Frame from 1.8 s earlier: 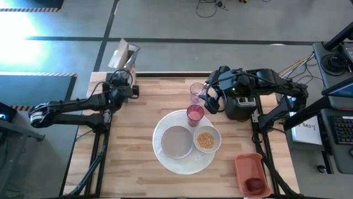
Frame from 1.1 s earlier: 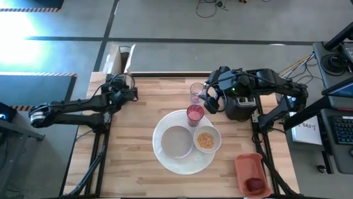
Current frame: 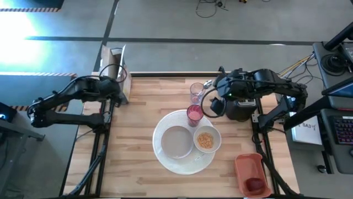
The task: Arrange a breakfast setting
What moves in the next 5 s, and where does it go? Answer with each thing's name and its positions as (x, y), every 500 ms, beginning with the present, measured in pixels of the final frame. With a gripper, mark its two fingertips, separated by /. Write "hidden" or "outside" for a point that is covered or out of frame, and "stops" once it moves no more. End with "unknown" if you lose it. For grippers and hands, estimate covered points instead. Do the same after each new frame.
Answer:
robot's left gripper: (108, 92)/(115, 96) (114, 98)/(120, 103) (138, 99)/(140, 107) (143, 94)/(147, 103) (145, 92)/(149, 101) stops
robot's right gripper: (210, 101)/(217, 89) (212, 98)/(222, 89) (219, 103)/(230, 97) (231, 97)/(242, 94) (232, 95)/(243, 91) (235, 94)/(242, 91) (235, 94)/(241, 91) (236, 95)/(240, 93) (235, 95)/(239, 93) (235, 95)/(239, 93) (230, 96)/(234, 94)

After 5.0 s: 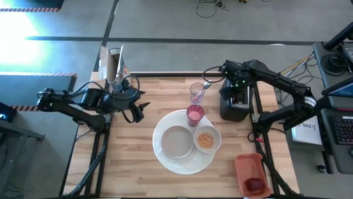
slice of brown bread: (235, 97) (235, 97) (233, 96) (233, 96) (232, 96) (232, 96) (231, 94) (229, 90) (222, 94) (194, 116) (179, 140)
robot's left gripper: (145, 93)/(149, 102) (145, 93)/(149, 102) (145, 93)/(149, 102) (145, 93)/(149, 102) (145, 93)/(149, 102) (145, 94)/(149, 103) (144, 93)/(149, 102) (144, 92)/(149, 101) (144, 92)/(149, 101) (141, 89)/(146, 98) (138, 88)/(143, 97)
robot's right gripper: (230, 96)/(234, 94) (230, 96)/(234, 94) (228, 94)/(232, 92) (227, 97)/(230, 95) (227, 95)/(231, 93) (228, 94)/(231, 93) (231, 94)/(232, 93) (232, 87)/(233, 87) (226, 82)/(227, 82) (198, 112)/(198, 111) (182, 141)/(182, 139)

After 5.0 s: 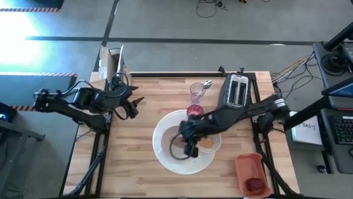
robot's right gripper: (182, 141)/(182, 139) (180, 144)/(181, 143) (180, 142)/(180, 141) (178, 142)/(178, 141) (178, 143)/(178, 140) (192, 138)/(194, 133) (222, 160)/(226, 155) (240, 176)/(244, 173) (249, 187)/(254, 180) (256, 190)/(263, 184) (257, 190)/(264, 184)

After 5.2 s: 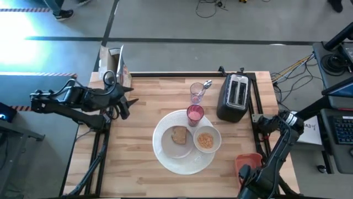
dark red apple: hidden hidden hidden hidden hidden hidden hidden (237, 168) (202, 158) (187, 143) (173, 129)
robot's left gripper: (134, 89)/(138, 98) (130, 88)/(135, 96) (127, 86)/(132, 94) (127, 85)/(131, 93) (127, 85)/(131, 93) (126, 83)/(131, 91) (126, 84)/(131, 91) (126, 83)/(131, 91) (126, 83)/(131, 91) (124, 81)/(130, 89) (122, 79)/(128, 87)
robot's right gripper: (258, 191)/(264, 184) (256, 194)/(262, 182) (256, 188)/(260, 176) (255, 191)/(258, 178) (251, 184)/(253, 171) (258, 184)/(259, 174) (262, 191)/(263, 181) (230, 172)/(234, 163) (196, 161)/(200, 151) (180, 147)/(186, 140) (166, 128)/(173, 124)

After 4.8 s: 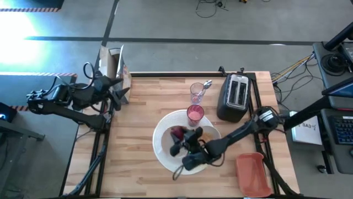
dark red apple: (178, 133) (167, 124) (162, 123) (163, 122) (162, 123) stops
robot's left gripper: (123, 79)/(129, 87) (119, 77)/(125, 85) (113, 75)/(118, 83) (112, 75)/(117, 83) (110, 75)/(116, 83) (109, 75)/(114, 83) (110, 77)/(115, 85) (113, 80)/(117, 89) (125, 83)/(128, 92) (124, 82)/(127, 91) (122, 81)/(125, 90)
robot's right gripper: (172, 132)/(179, 127) (161, 122)/(168, 118) (156, 119)/(163, 115) (157, 117)/(165, 115) (157, 120)/(164, 117) (155, 124)/(164, 119) (151, 128)/(161, 121) (170, 119)/(179, 108) (202, 91)/(214, 84) (206, 90)/(217, 84) (204, 84)/(215, 79)

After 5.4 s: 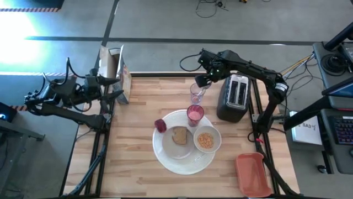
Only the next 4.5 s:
robot's right gripper: (203, 85)/(213, 81) (204, 85)/(211, 82) (205, 85)/(208, 84) (202, 86)/(205, 84) (201, 82)/(203, 81) (209, 81)/(213, 80) (206, 85)/(213, 84) (206, 87)/(210, 86) (205, 87)/(206, 87) (204, 87)/(204, 87)

